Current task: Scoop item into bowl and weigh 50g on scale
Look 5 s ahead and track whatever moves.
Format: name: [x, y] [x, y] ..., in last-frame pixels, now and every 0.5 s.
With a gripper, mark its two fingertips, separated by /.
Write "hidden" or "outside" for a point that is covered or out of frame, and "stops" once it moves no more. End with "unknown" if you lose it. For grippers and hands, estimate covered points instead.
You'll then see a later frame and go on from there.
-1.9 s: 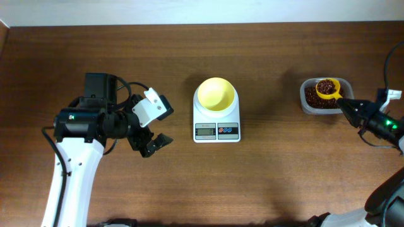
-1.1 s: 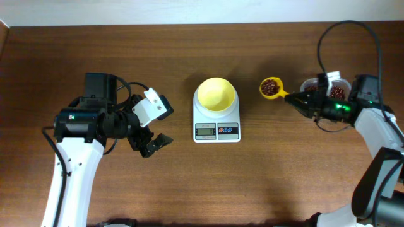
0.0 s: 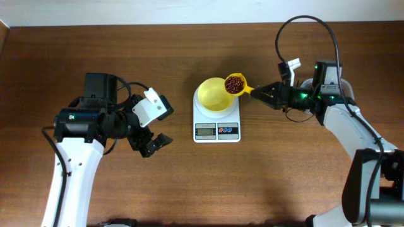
yellow measuring scoop: [244, 88] [238, 90] [238, 88] [238, 84] [235, 82] [233, 83] [232, 84] [232, 85] [232, 85] [230, 86] [227, 88]
robot's right gripper: [253, 94]/[253, 94] [247, 95]/[247, 95] [247, 94]/[247, 94] [245, 89]/[245, 89] [243, 88]/[243, 88] [241, 89]/[241, 89] [241, 90]/[241, 90] [240, 91]/[240, 91] [240, 91]/[240, 91] [236, 93]/[236, 92] [236, 94]/[236, 94]

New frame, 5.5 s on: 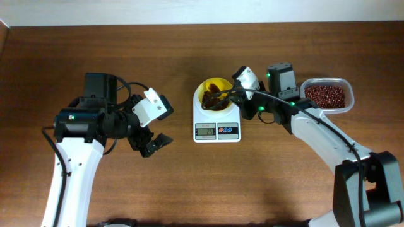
yellow measuring scoop: [223, 91] [224, 90] [226, 85] [229, 85] [230, 86] [227, 86] hidden [328, 93] [328, 94] [330, 96] [331, 97]
robot's right gripper: [230, 96]/[230, 96] [232, 96]/[232, 96] [231, 92]/[232, 92] [236, 92]/[236, 92] [237, 92]/[237, 92] [229, 92]/[229, 92] [288, 65]/[288, 65] [325, 100]/[325, 100] [314, 100]/[314, 100] [322, 101]/[322, 101] [335, 103]/[336, 103]

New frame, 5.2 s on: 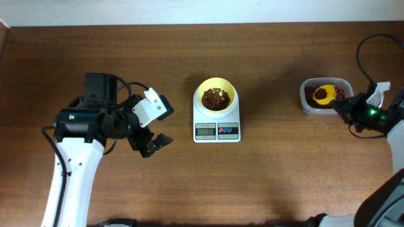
yellow measuring scoop: [332, 98] [295, 88] [258, 82] [240, 81] [236, 81] [230, 82] [228, 82] [228, 81] stops
robot's right gripper: [333, 101]/[333, 101] [322, 93]/[322, 93] [254, 88]/[254, 88] [246, 87]/[246, 87] [241, 88]/[241, 88] [238, 89]/[238, 89] [236, 89]/[236, 89] [237, 87]/[237, 87] stops

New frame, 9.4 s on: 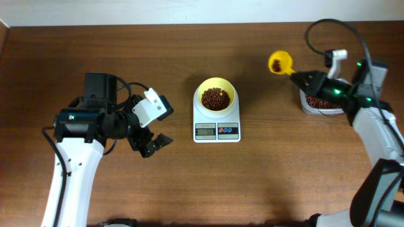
yellow measuring scoop: [287, 68] [346, 87] [346, 86] [329, 129] [307, 149] [309, 151] [306, 157] stops
robot's right gripper: [292, 76]/[292, 76] [347, 93]/[348, 93] [345, 89]/[345, 89] [318, 148]/[318, 148] [302, 145]/[302, 145] [305, 149]/[312, 158] [295, 126]/[316, 141] [287, 111]/[308, 120] [281, 120]/[302, 121] [278, 148]/[304, 136] [274, 170]/[300, 153]

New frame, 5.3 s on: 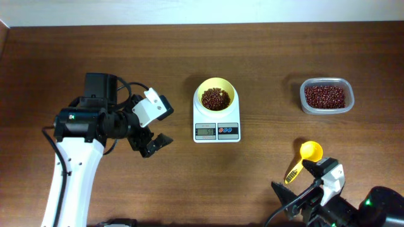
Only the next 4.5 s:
robot's right gripper: [273, 182]/[300, 161] [276, 178]/[306, 155] [274, 181]/[304, 158] [273, 189]/[303, 166] [277, 183]/[308, 162] [273, 176]/[301, 153] [282, 148]/[317, 132] [282, 143]/[315, 133] [288, 141]/[323, 133] [289, 141]/[323, 133]

